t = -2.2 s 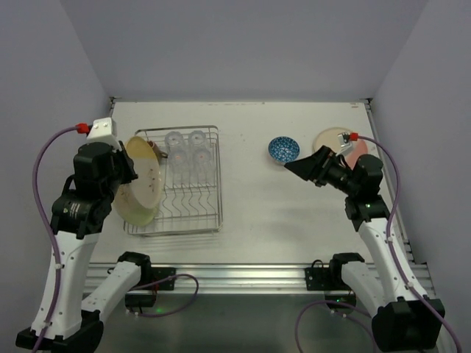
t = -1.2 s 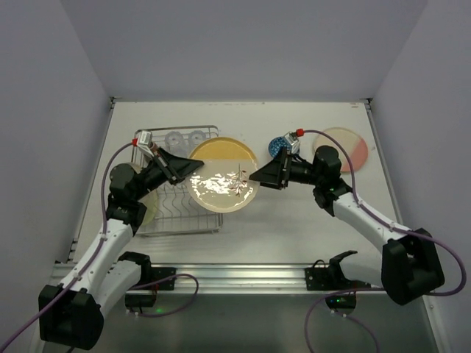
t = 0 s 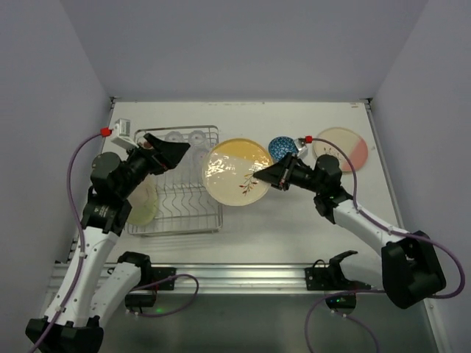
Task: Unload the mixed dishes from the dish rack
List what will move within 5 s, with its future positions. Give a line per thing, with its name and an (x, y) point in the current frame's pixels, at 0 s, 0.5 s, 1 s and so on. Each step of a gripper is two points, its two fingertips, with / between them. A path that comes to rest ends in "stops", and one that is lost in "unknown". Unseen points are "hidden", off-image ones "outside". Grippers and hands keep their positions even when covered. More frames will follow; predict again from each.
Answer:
yellow and cream plate: (238, 172) (304, 151) (346, 147) (346, 144) (345, 142) (342, 144) (341, 146) stops
robot's left gripper: (172, 150)/(187, 144) (139, 160)/(164, 155) (135, 169)/(162, 165) (136, 170)/(164, 168) (136, 171)/(164, 168) (138, 172)/(166, 170) (138, 173)/(166, 172) (120, 172)/(150, 166) (104, 181)/(133, 168) (100, 188)/(127, 173) (112, 186)/(133, 174)
robot's right gripper: (254, 174)/(255, 175) (327, 155)/(327, 157) (352, 154)/(352, 156) (352, 144)/(352, 152) (355, 136)/(358, 151) (348, 144)/(355, 159) (344, 148)/(357, 162) (343, 154)/(358, 167) (333, 130)/(350, 147) (260, 160)/(273, 163) (257, 168)/(268, 166)

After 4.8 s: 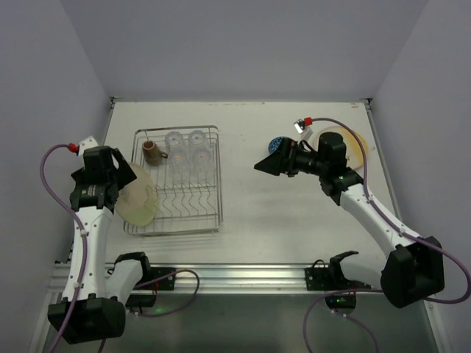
green and cream plate: (136, 194) (138, 193) (141, 193) (143, 188) (145, 183) (144, 177) (138, 171) (138, 167) (171, 155) (204, 164) (213, 170)
robot's left gripper: (102, 189)/(126, 175) (120, 181)/(134, 175) (132, 175)/(137, 173) (136, 171)/(140, 170) (141, 163)/(145, 163) (134, 158)/(138, 158) (128, 155)/(132, 154) (123, 152)/(127, 152) (149, 137)/(152, 136) (186, 146)/(187, 145) (196, 155)/(196, 154)
robot's right gripper: (255, 165)/(267, 166) (258, 169)/(268, 167) (258, 170)/(268, 168) (258, 171)/(268, 169) (258, 173)/(267, 171) (258, 173)/(267, 171) (258, 174)/(267, 172) (258, 174)/(267, 172) (253, 173)/(259, 172) (241, 170)/(246, 174) (234, 166)/(235, 168)

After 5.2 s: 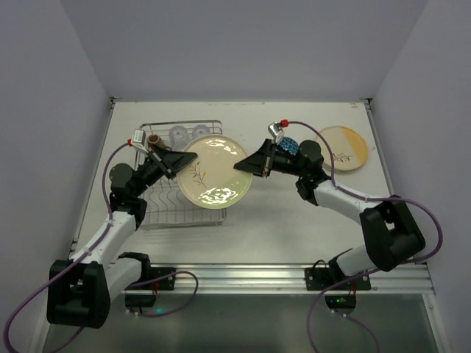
green and cream plate: (214, 171) (224, 173) (299, 142) (330, 143) (345, 147) stops
robot's left gripper: (196, 155)/(196, 154) (182, 147)/(191, 140) (147, 148)/(169, 143) (155, 175)/(178, 174) (160, 175)/(182, 176) (160, 175)/(183, 176) (159, 174)/(182, 176) (159, 174)/(182, 176) (160, 174)/(184, 176) (158, 175)/(181, 176) (137, 174)/(163, 168)
robot's right gripper: (235, 166)/(235, 167) (243, 171)/(244, 172) (317, 148)/(316, 149) (356, 152)/(355, 154) (356, 151)/(354, 156) (359, 144)/(356, 164) (358, 139)/(361, 161) (348, 143)/(359, 164) (344, 148)/(360, 165) (343, 149)/(362, 164) (341, 123)/(360, 140)

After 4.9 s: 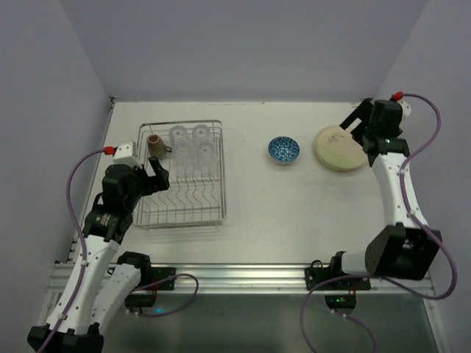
clear glass: (183, 155) (183, 155) (183, 155) (183, 155) (183, 155) (182, 151) (191, 154) (204, 159) (218, 165) (238, 159) (261, 148)
robot's left gripper: (141, 177)/(167, 172) (142, 163)/(168, 155) (163, 156)/(186, 148) (169, 154)/(193, 147) (175, 157)/(193, 152) (172, 156)/(190, 151) (167, 139)/(186, 133) (207, 152)/(215, 157) (214, 161)/(216, 168) (213, 159)/(216, 169) (159, 143)/(184, 141)
robot's right gripper: (348, 124)/(368, 141) (308, 149)/(321, 163) (292, 170)/(310, 173) (284, 180)/(305, 180) (284, 179)/(305, 179) (283, 180)/(304, 178) (277, 177)/(294, 174) (250, 175)/(250, 170) (234, 169)/(233, 165) (231, 168)/(231, 168) (257, 148)/(257, 148)

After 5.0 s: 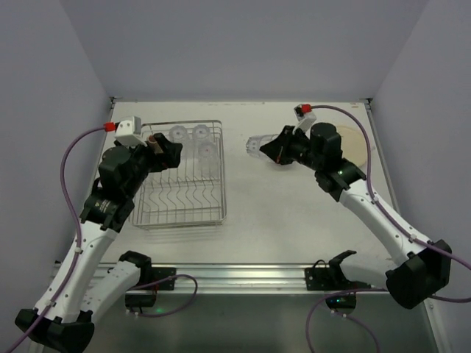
clear glass: (263, 147) (269, 167) (276, 187) stops
clear glass: (208, 154) (208, 154) (208, 154) (208, 154) (208, 154) (208, 154) (208, 154) (207, 153) (206, 152) (202, 139) (221, 149)
robot's left gripper: (155, 147)/(180, 144) (142, 160)/(170, 157) (142, 161)/(171, 158) (147, 160)/(175, 158) (172, 162)/(198, 160) (192, 150)/(218, 149) (198, 152)/(219, 152) (199, 150)/(216, 148) (197, 151)/(215, 150) (190, 138)/(208, 136) (208, 143)/(220, 150)
robot's right gripper: (262, 148)/(262, 148) (275, 174)/(275, 174) (266, 188)/(267, 187) (258, 185)/(276, 178) (272, 168)/(299, 165) (272, 181)/(299, 178) (271, 184)/(297, 180) (270, 185)/(296, 180) (269, 185)/(294, 180) (263, 178)/(287, 176) (244, 162)/(250, 157)

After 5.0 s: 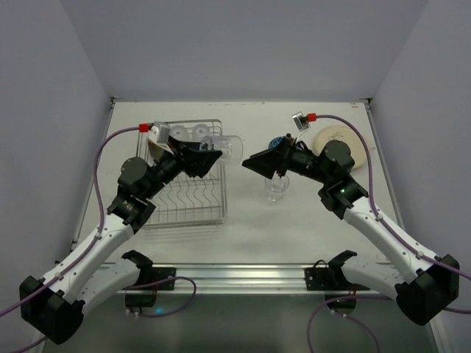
clear glass: (222, 149) (232, 160) (234, 162) (266, 150) (305, 158) (319, 179) (313, 187) (309, 186) stops
robot's left gripper: (208, 143)/(220, 150) (221, 153)/(225, 163) (222, 154)/(225, 167) (200, 143)/(218, 151) (168, 150)/(194, 152) (154, 159)/(183, 161) (155, 162)/(184, 165) (156, 163)/(184, 166) (153, 161)/(181, 158) (172, 145)/(199, 140) (191, 128)/(215, 128)
robot's right gripper: (244, 162)/(250, 157) (245, 170)/(244, 163) (243, 169)/(243, 169) (259, 153)/(259, 153) (305, 157)/(305, 157) (308, 181)/(308, 181) (303, 187)/(303, 187) (296, 185)/(302, 184) (297, 165)/(324, 165) (292, 164)/(315, 164) (289, 170)/(311, 167)

